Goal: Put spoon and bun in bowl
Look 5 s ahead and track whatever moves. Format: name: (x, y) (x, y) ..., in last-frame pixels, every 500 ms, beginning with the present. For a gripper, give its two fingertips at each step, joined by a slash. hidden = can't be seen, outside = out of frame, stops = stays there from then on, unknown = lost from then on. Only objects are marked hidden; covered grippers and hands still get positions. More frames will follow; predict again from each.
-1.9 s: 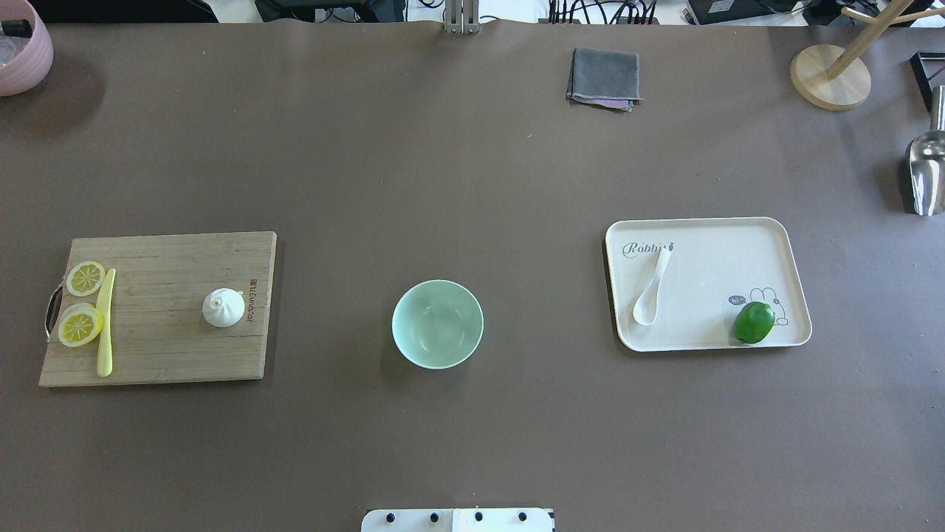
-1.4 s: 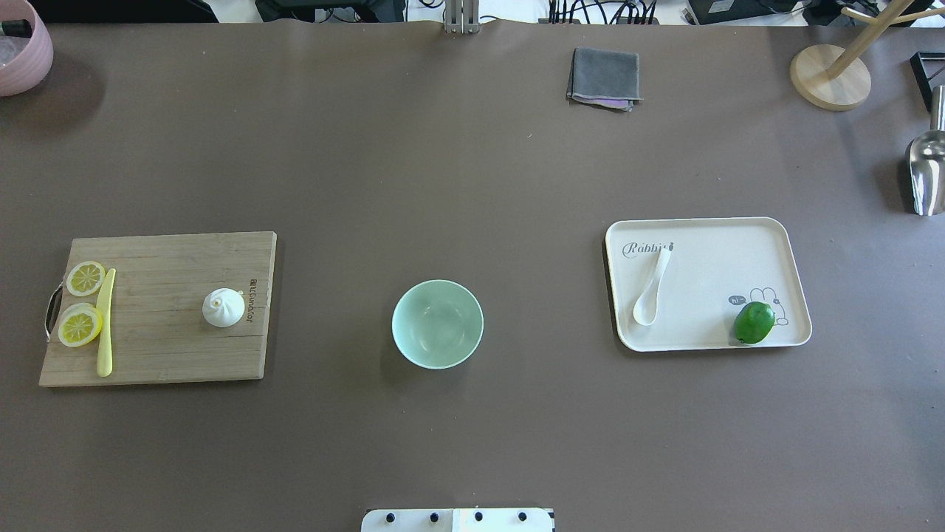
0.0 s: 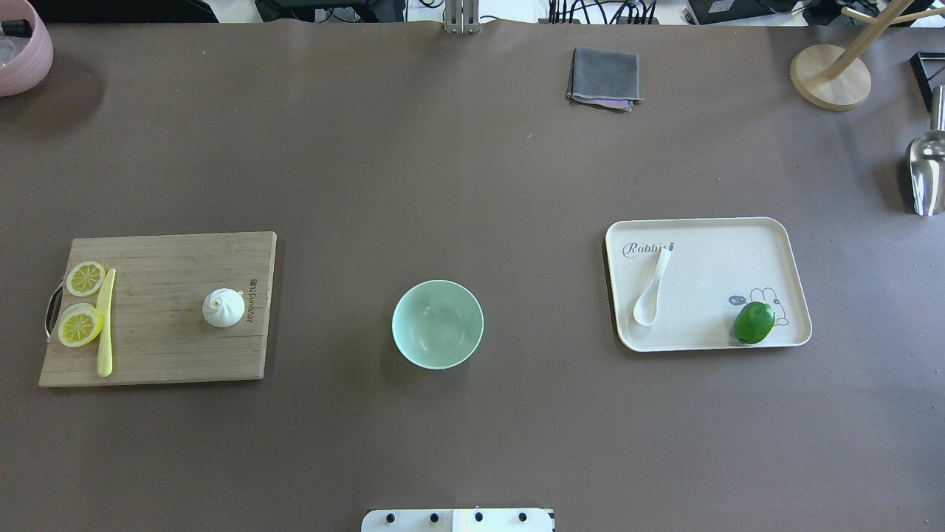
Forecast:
white ceramic spoon: (651, 288) (651, 288) (651, 288) (651, 288) (651, 288) (652, 290) (601, 286) (510, 282) (449, 292) (443, 295) (445, 302)
robot's left gripper: outside outside/(28, 161) outside/(34, 164) outside/(35, 165) outside/(35, 165) outside/(38, 167) (2, 133)/(41, 169) (5, 134)/(44, 169) (8, 136)/(47, 171) (11, 138)/(49, 173) (23, 144)/(63, 174)
robot's right gripper: outside (855, 210)/(915, 213) (720, 231)/(776, 240) (665, 257)/(716, 268) (648, 267)/(692, 277) (655, 269)/(665, 272) (618, 254)/(627, 257) (526, 257)/(536, 262) (459, 266)/(467, 273) (463, 251)/(482, 266) (473, 227)/(526, 257)

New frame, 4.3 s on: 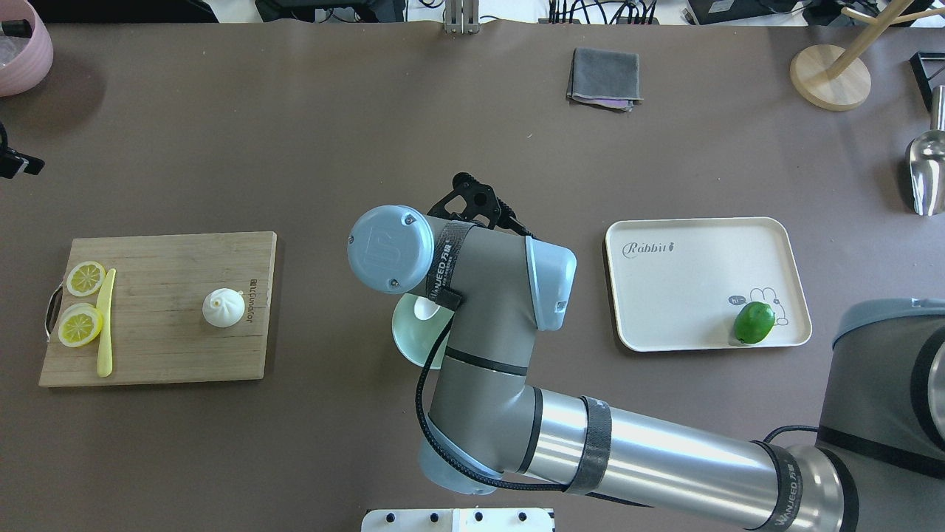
white ceramic spoon: (443, 293) (444, 300) (446, 306) stops
white steamed bun: (223, 307) (223, 307) (223, 307) (223, 307) (223, 307) (223, 307) (225, 305) (258, 291) (343, 267) (405, 295) (420, 325)
robot's left gripper: (10, 137)/(49, 172) (13, 139)/(52, 173) (97, 186)/(138, 202) (183, 263)/(227, 278) (210, 304)/(254, 323) (200, 298)/(245, 318) (209, 296)/(248, 313) (251, 292)/(264, 298) (346, 261)/(360, 266) (408, 300)/(425, 305) (409, 317)/(443, 329)
robot's right gripper: (464, 259)/(473, 267) (459, 236)/(501, 264) (542, 205)/(601, 228) (658, 183)/(722, 192) (733, 175)/(798, 177) stops

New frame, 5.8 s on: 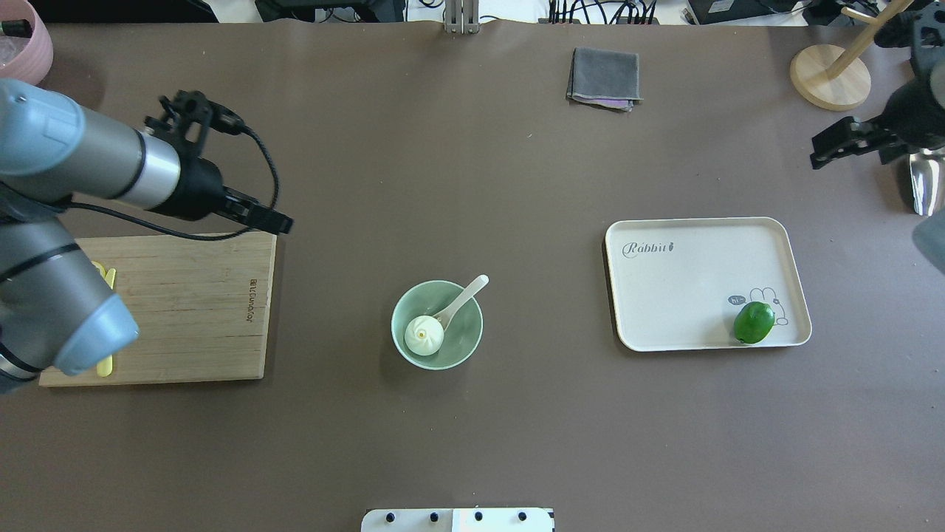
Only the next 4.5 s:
robot's left gripper: (251, 209)/(295, 230) (53, 146)/(94, 178) outside outside outside stops
robot's right gripper: (817, 163)/(882, 158) outside outside outside outside outside stops

